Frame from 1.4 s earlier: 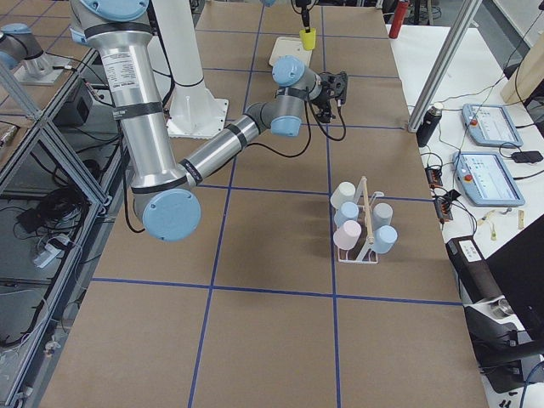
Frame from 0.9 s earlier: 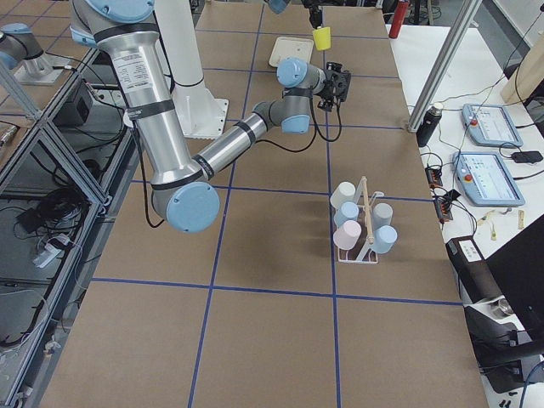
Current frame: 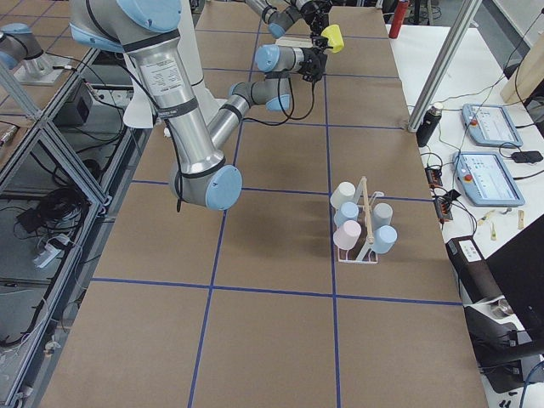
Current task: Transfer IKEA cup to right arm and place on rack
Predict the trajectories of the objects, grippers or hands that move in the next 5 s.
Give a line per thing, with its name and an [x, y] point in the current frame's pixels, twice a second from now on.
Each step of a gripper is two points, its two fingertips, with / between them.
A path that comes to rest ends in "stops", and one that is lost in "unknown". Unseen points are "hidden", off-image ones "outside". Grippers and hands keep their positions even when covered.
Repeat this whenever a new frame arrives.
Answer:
yellow cup: [332, 38] [332, 41] [332, 44] [332, 47] [329, 50] [327, 52] [325, 54] [324, 55] [327, 56] [333, 57] [344, 68]
robot's left gripper: [329, 42]/[330, 41] [331, 43]/[331, 43] [330, 48]/[331, 47] [326, 52]/[326, 52] [321, 55]/[321, 55] [318, 56]/[319, 56] [314, 60]/[315, 59] [314, 60]/[314, 59] [310, 64]/[317, 54] [307, 67]/[319, 46] [314, 62]/[325, 40]
robot's right gripper: [332, 48]/[325, 72] [331, 45]/[324, 69] [330, 44]/[324, 68] [331, 42]/[325, 67] [332, 41]/[326, 65] [332, 41]/[326, 65] [331, 41]/[325, 65] [332, 42]/[326, 65] [332, 45]/[327, 63] [336, 45]/[332, 63] [354, 58]/[349, 76]

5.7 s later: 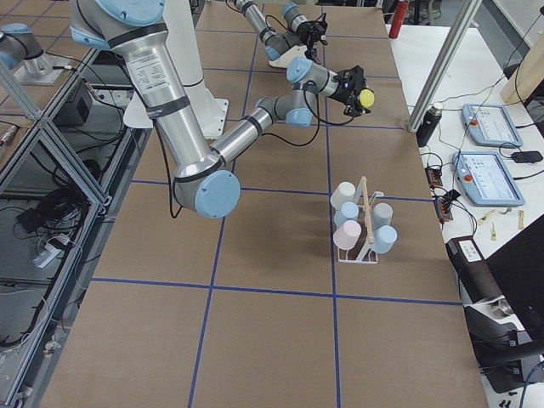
yellow cup: [365, 98] [377, 128] [389, 158] [392, 172] [391, 179] [389, 185] [385, 187] [381, 189] [377, 196] [374, 201] [374, 201]
robot's left gripper: [320, 62]/[326, 44] [324, 56]/[327, 43] [322, 48]/[323, 40] [322, 48]/[322, 40] [322, 48]/[322, 40] [322, 48]/[322, 40] [322, 48]/[322, 40] [321, 48]/[322, 39] [321, 48]/[322, 39] [324, 43]/[324, 35] [330, 20]/[327, 19]
robot's right gripper: [372, 94]/[370, 112] [390, 129]/[391, 144] [401, 155]/[403, 168] [406, 171]/[409, 184] [403, 176]/[406, 190] [400, 178]/[403, 191] [394, 182]/[397, 196] [386, 185]/[390, 200] [384, 180]/[389, 200] [388, 175]/[394, 196] [382, 187]/[391, 211]

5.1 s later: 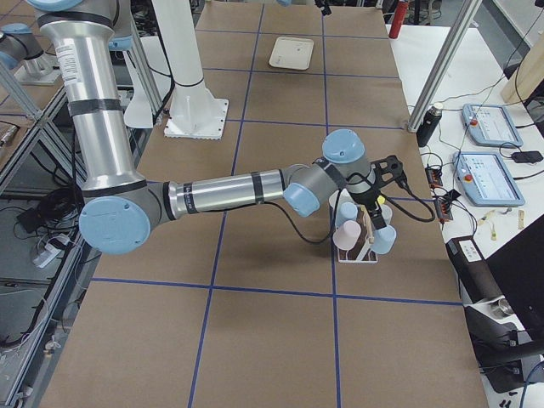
robot's left gripper: [330, 14]/[326, 15] outside/[320, 4] outside/[314, 3] outside/[313, 1] outside/[309, 3] outside outside stops
robot's right gripper: [372, 199]/[382, 224] [338, 231]/[349, 258] [307, 234]/[314, 262] [298, 249]/[304, 277] [296, 251]/[302, 280] [295, 252]/[301, 281] [292, 258]/[296, 287] [298, 251]/[302, 280] [303, 254]/[306, 284] stops

